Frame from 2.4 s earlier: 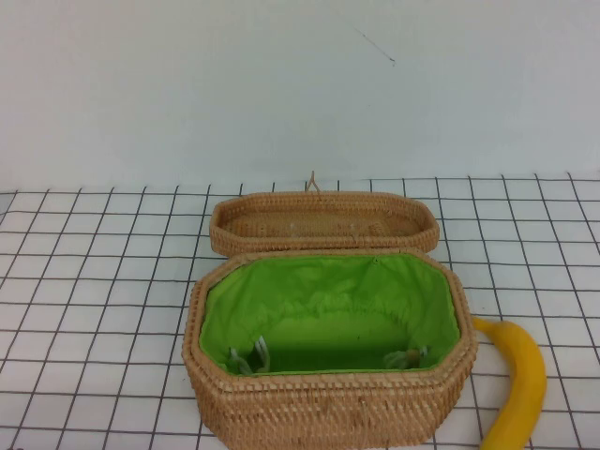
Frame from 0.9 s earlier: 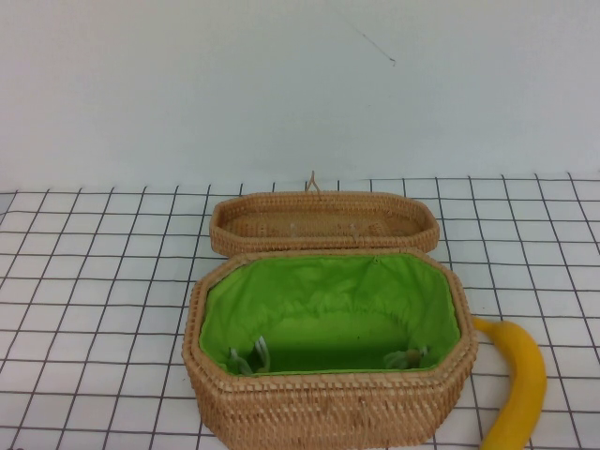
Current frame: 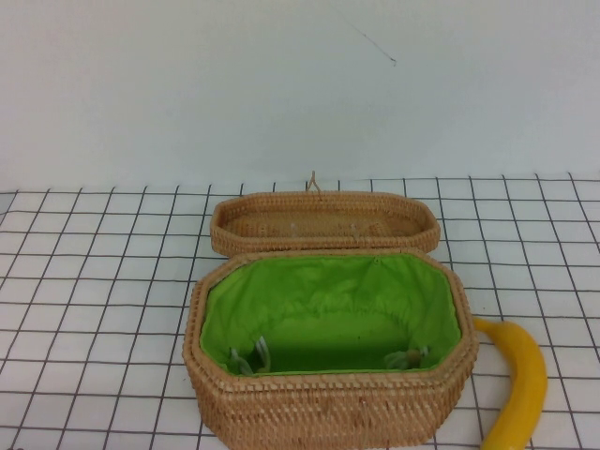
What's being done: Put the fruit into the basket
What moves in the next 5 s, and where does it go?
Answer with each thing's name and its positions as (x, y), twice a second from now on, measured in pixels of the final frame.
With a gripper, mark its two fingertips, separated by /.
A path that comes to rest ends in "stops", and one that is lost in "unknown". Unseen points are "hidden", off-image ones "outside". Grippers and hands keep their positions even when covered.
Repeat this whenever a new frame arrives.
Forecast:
yellow banana: (522, 382) (522, 382) (522, 382) (522, 382) (522, 382) (522, 382) (535, 339) (547, 296) (438, 207) (365, 253) (339, 318)
black robot gripper: outside outside outside outside (547, 340)/(574, 344) (502, 348)/(558, 359) (519, 315)/(568, 318) (536, 281)/(578, 278) (423, 198)/(467, 217) (349, 251)/(384, 268) outside

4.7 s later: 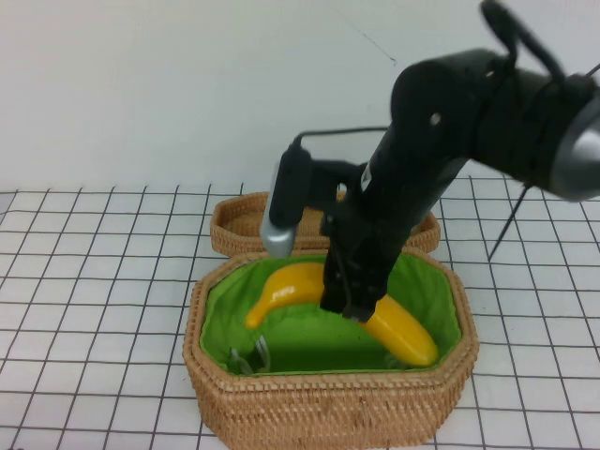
yellow banana: (346, 308) (335, 325) (324, 342) stops

